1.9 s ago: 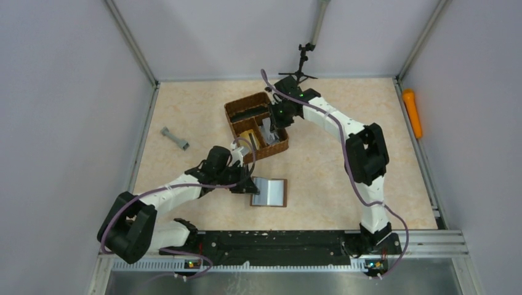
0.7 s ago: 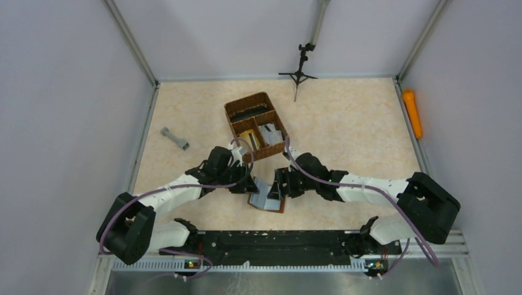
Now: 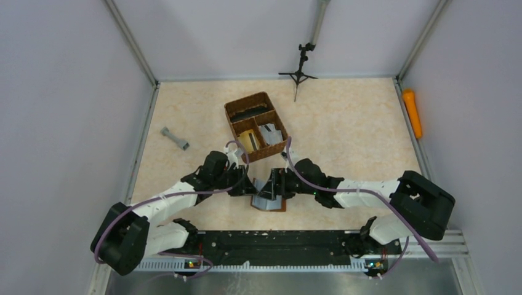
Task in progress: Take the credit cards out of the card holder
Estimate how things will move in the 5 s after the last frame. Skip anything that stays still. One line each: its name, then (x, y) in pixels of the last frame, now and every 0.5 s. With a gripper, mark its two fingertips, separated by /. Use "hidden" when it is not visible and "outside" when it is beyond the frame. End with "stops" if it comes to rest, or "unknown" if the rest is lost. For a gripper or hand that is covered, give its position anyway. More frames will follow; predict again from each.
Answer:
brown card holder: (268, 196) (268, 196) (270, 196) (271, 196) (271, 196) (271, 196) (270, 196) (270, 196) (273, 195) (274, 191) (277, 189)
robot's right gripper: (258, 195)/(270, 192) (260, 193)/(275, 189) (257, 197)/(269, 195) (263, 199)/(265, 198) (271, 198)/(281, 196) (276, 193)/(285, 191) (268, 199)/(271, 199) (265, 199)/(268, 198) (270, 199)/(276, 198) (272, 193)/(278, 193) (271, 190)/(276, 191)

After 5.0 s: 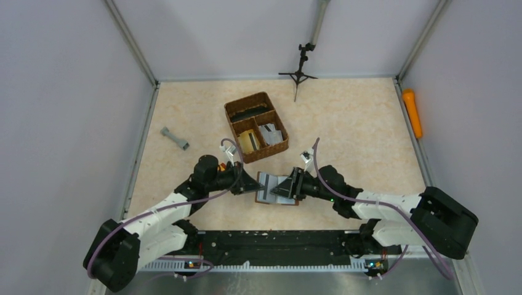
silver credit card 2: (272, 188) (274, 188) (274, 187) (275, 186) (276, 185) (279, 186) (282, 185) (281, 179) (277, 164) (273, 145) (269, 131)
robot's right gripper: (271, 190)/(275, 191) (275, 191)/(277, 192) (275, 187)/(278, 189) (278, 187)/(279, 188) (280, 187)/(280, 187) (285, 187)/(285, 187) (290, 186)/(290, 186) (286, 176)/(286, 176) (283, 167)/(283, 167) (278, 138)/(278, 138) (273, 127)/(273, 127)

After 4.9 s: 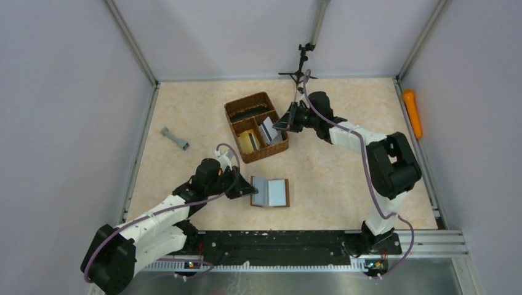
robot's right gripper: (274, 126)/(274, 126) (274, 126)/(277, 127) (280, 131)/(285, 132) (273, 177)/(284, 175) (263, 195)/(274, 191) (257, 199)/(269, 195) (257, 201)/(268, 197) (259, 203)/(266, 201) (267, 199)/(274, 198) (277, 193)/(289, 190) (273, 201)/(276, 200)

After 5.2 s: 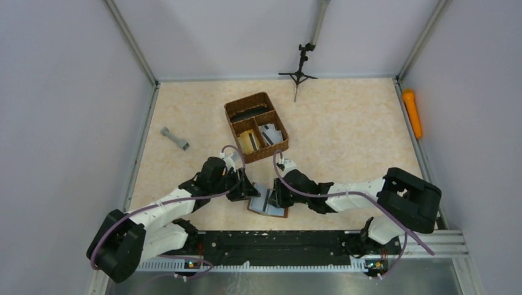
brown card holder: (268, 200) (268, 200) (270, 197) (273, 193) (275, 192) (278, 190) (279, 188) (273, 188) (267, 188) (265, 196) (266, 199)
silver credit card 3: (261, 200) (260, 200) (263, 196) (265, 192) (267, 191) (271, 189) (274, 185) (278, 181) (281, 176) (279, 146) (274, 130)
robot's left gripper: (254, 196)/(260, 194) (256, 199)/(259, 198) (260, 197)/(260, 197) (261, 191)/(261, 191) (265, 190)/(265, 190) (267, 189)/(267, 189) (268, 188)/(268, 187) (265, 187)/(265, 187) (255, 187)/(255, 187) (253, 196)/(253, 196) (256, 197)/(256, 197)
robot's right gripper: (268, 201)/(271, 200) (266, 203)/(268, 202) (268, 199)/(272, 199) (268, 196)/(274, 196) (271, 193)/(275, 194) (276, 192)/(277, 192) (280, 191)/(280, 191) (284, 189)/(284, 189) (288, 183)/(288, 183) (286, 150)/(286, 150) (279, 130)/(279, 130)

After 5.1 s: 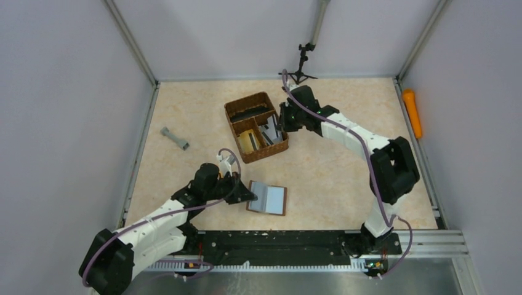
brown card holder: (267, 199) (267, 200) (267, 200) (267, 200) (270, 199) (271, 199) (271, 199) (271, 200) (273, 199) (276, 194) (277, 193)
robot's right gripper: (277, 129)/(277, 129) (270, 129)/(276, 129) (277, 141)/(286, 140) (266, 186)/(281, 183) (257, 200)/(272, 195) (259, 205)/(271, 201) (266, 201)/(269, 200) (271, 200)/(286, 196) (272, 193)/(279, 192) (273, 196)/(276, 195) (275, 195)/(276, 195)

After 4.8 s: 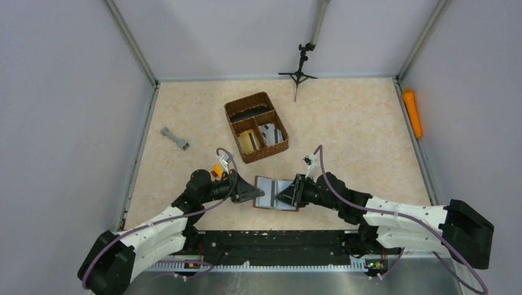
brown card holder: (277, 194) (277, 192) (277, 192) (277, 192) (277, 190) (277, 188) (278, 188) (275, 188) (269, 192) (265, 195) (264, 196)
silver credit card 4: (268, 193) (269, 192) (269, 191) (270, 191) (271, 190) (272, 188) (272, 188) (276, 188) (279, 178) (278, 163) (276, 148)
robot's left gripper: (264, 192)/(264, 192) (264, 191)/(264, 191) (264, 191)/(264, 191) (265, 192)/(265, 192) (265, 191)/(265, 190) (264, 189)/(264, 189) (264, 189)/(264, 188) (264, 189)/(264, 189) (256, 189)/(257, 189) (254, 196)/(254, 196) (253, 195)/(253, 195)
robot's right gripper: (275, 196)/(277, 196) (276, 195)/(277, 195) (276, 194)/(277, 194) (274, 196)/(275, 196) (277, 194)/(277, 194) (280, 192)/(280, 192) (277, 192)/(279, 192) (279, 191)/(279, 191) (290, 186)/(290, 186) (283, 157)/(283, 157) (275, 126)/(275, 126)

